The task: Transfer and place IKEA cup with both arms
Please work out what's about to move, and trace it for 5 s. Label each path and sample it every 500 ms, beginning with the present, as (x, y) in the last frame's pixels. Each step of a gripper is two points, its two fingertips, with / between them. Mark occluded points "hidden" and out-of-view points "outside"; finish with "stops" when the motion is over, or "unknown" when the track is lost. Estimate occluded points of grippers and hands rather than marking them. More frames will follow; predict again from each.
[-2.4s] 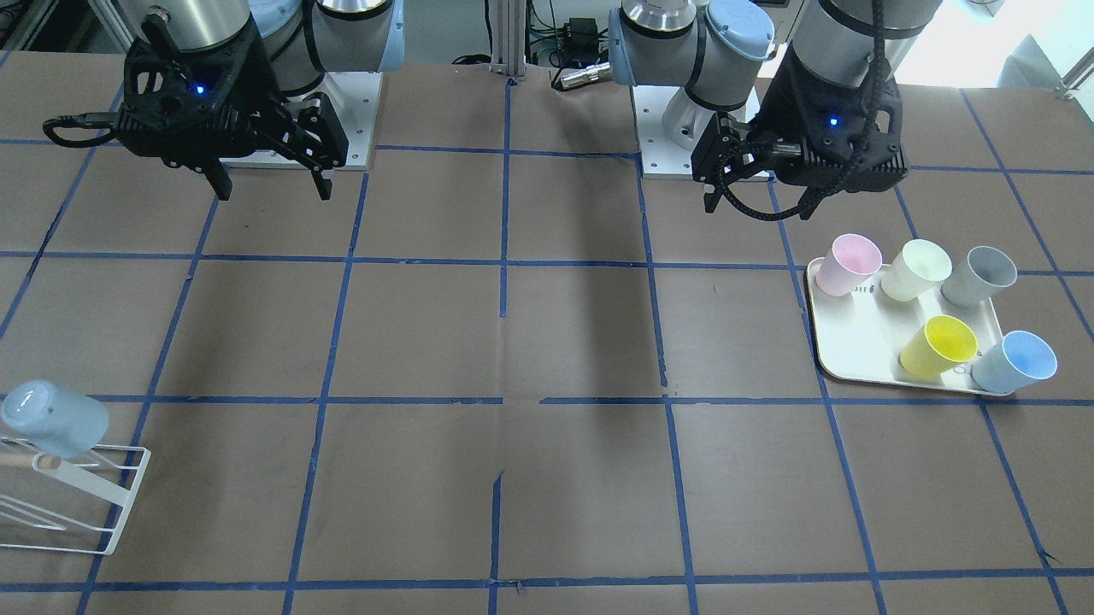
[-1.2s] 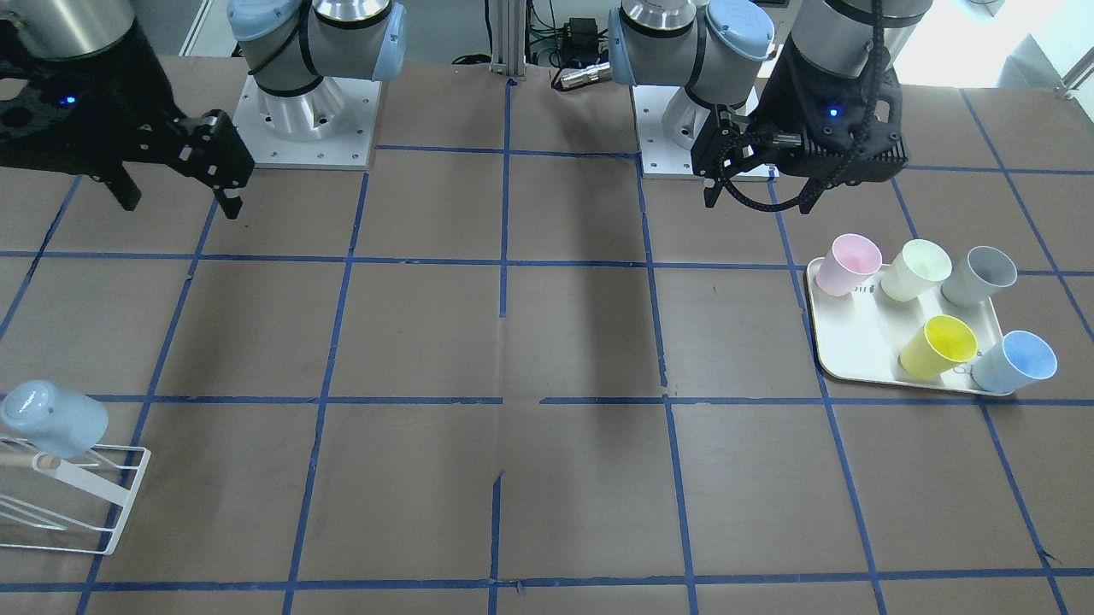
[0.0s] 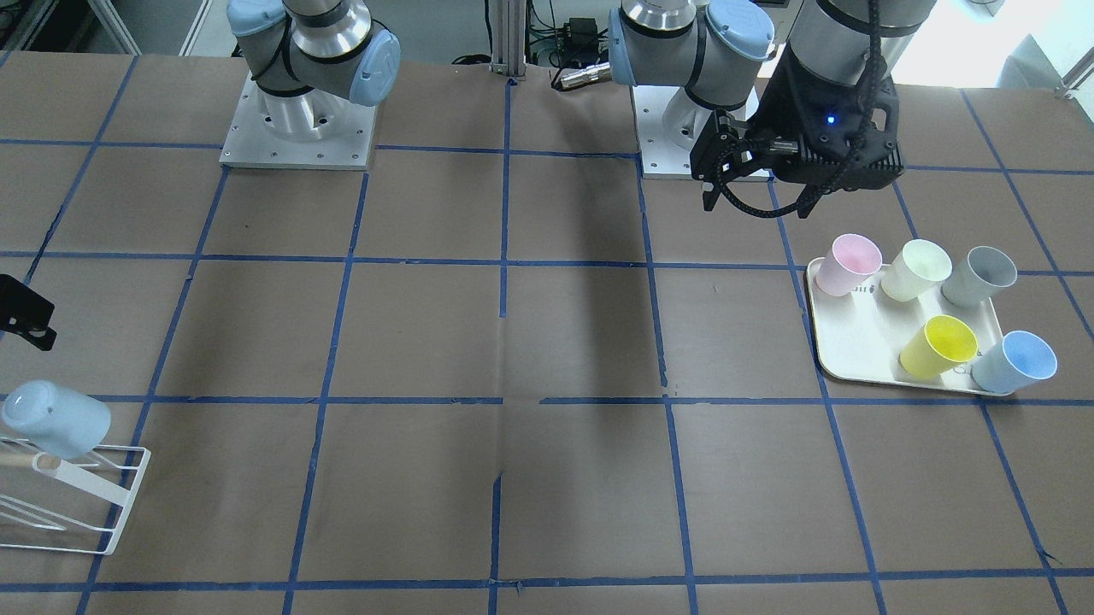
light blue cup: (55, 419) (55, 419) (55, 419) (55, 419) (55, 419) (48, 413) (39, 407) (53, 384) (105, 329) (157, 274) (248, 225)
robot's left gripper: (795, 213)/(710, 207) (794, 215)/(709, 209) (794, 215)/(709, 209) (796, 222)/(711, 216) (797, 222)/(711, 216) (798, 220)/(712, 214) (799, 220)/(713, 214) (798, 220)/(713, 214) (790, 221)/(707, 213) (773, 217)/(705, 201) (726, 215)/(680, 188)
robot's right gripper: (47, 349)/outside (61, 388)/outside (73, 399)/outside (78, 402)/outside (80, 405)/(5, 409) (73, 408)/(19, 411) (56, 406)/outside (41, 361)/outside (84, 293)/(27, 301) (184, 234)/(145, 251) (263, 187)/(240, 218)

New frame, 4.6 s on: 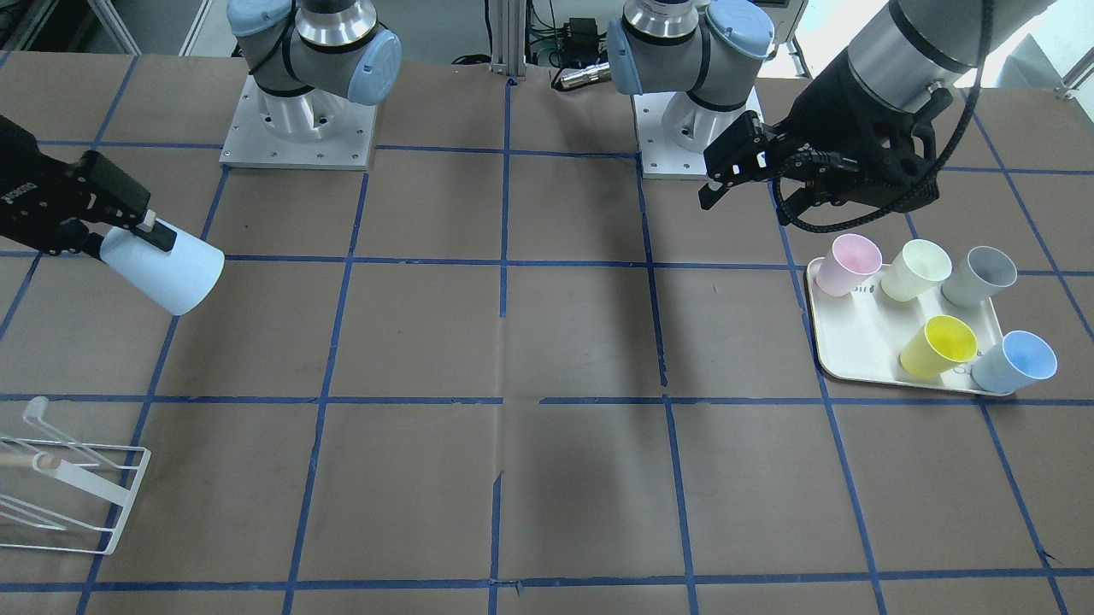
light blue cup: (164, 266) (261, 219) (361, 172) (407, 145) (438, 126) (448, 122) (457, 118) stops
robot's left gripper: (771, 215)/(706, 198) (711, 217)/(670, 188) (613, 214)/(597, 180) (539, 204)/(529, 169) (506, 191)/(502, 151) (488, 187)/(488, 145) (481, 174)/(483, 130) (475, 169)/(476, 136) (472, 163)/(472, 139) (470, 156)/(472, 134) (469, 145)/(469, 144)
robot's right gripper: (194, 226)/(159, 245) (277, 181)/(255, 214) (353, 144)/(342, 186) (408, 113)/(400, 161) (426, 95)/(417, 143) (444, 87)/(433, 135) stops

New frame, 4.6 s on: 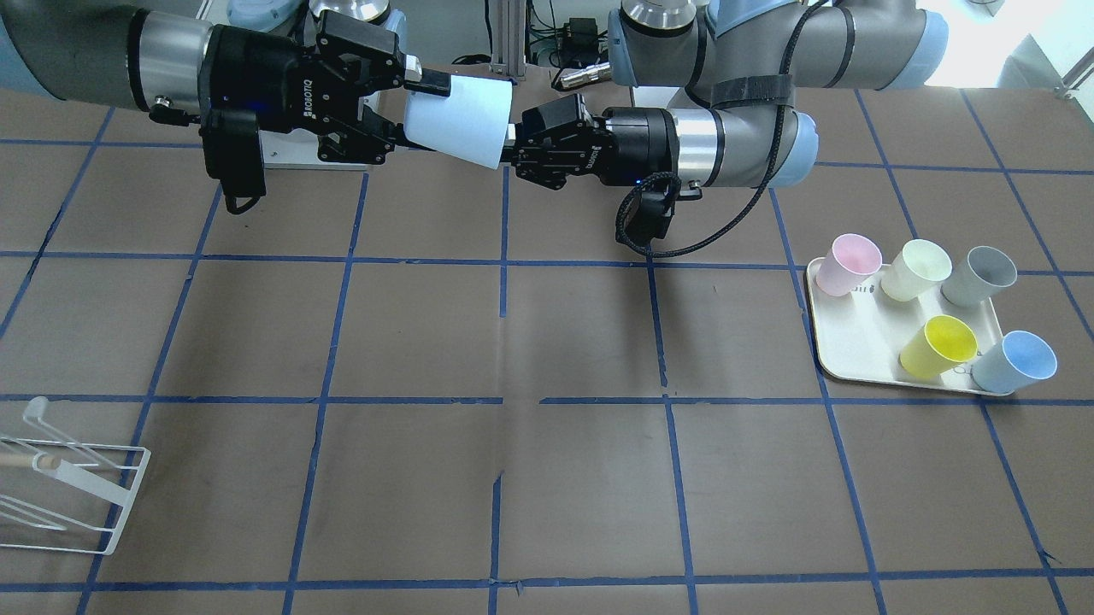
light blue cup: (460, 120) (457, 120) (455, 121) (460, 125) (535, 165) (613, 207) (696, 243) (778, 278) (817, 304) (844, 327) (862, 343)
robot's left gripper: (470, 154)/(471, 136) (469, 145)/(469, 143) (471, 146)/(472, 145) (480, 151)/(480, 149) (533, 178)/(533, 176) (636, 223)/(635, 222) (732, 260)/(731, 259) (845, 308)/(843, 307) (900, 348)/(898, 347) (897, 358)/(895, 356) (888, 358)/(887, 357)
robot's right gripper: (447, 89)/(436, 137) (445, 84)/(433, 141) (437, 78)/(423, 147) (409, 92)/(394, 160) (372, 111)/(349, 168) (335, 145)/(288, 181) (273, 178)/(204, 195) (246, 212)/(159, 217) (262, 236)/(168, 237) (286, 228)/(196, 225) (303, 220)/(215, 218)

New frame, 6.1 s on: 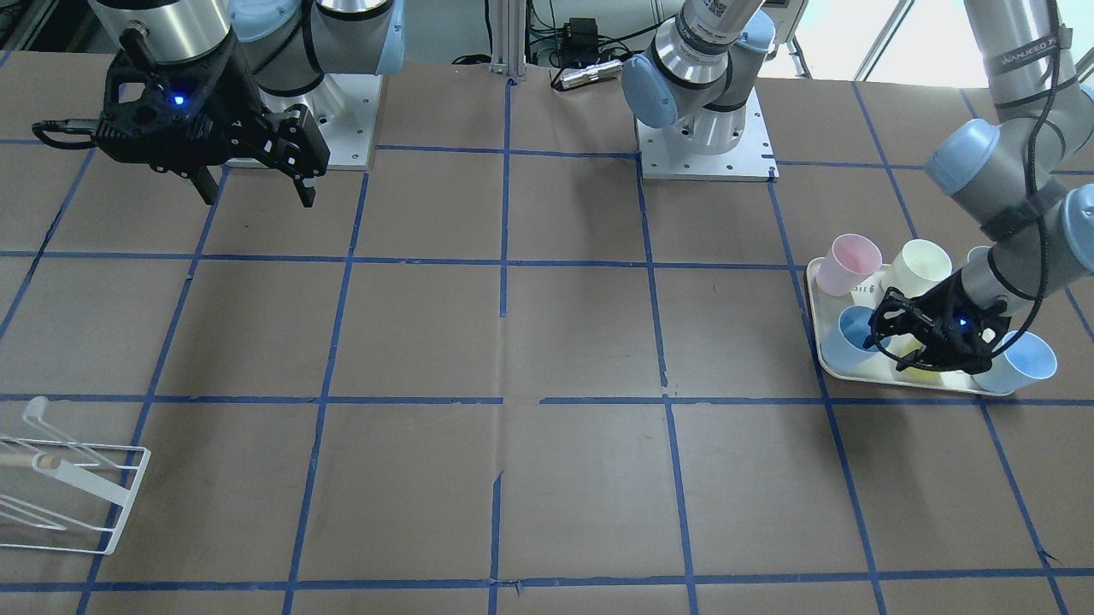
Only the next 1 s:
robot's left gripper: (922, 369)/(876, 342) (928, 360)/(861, 334) (826, 293)/(747, 286)

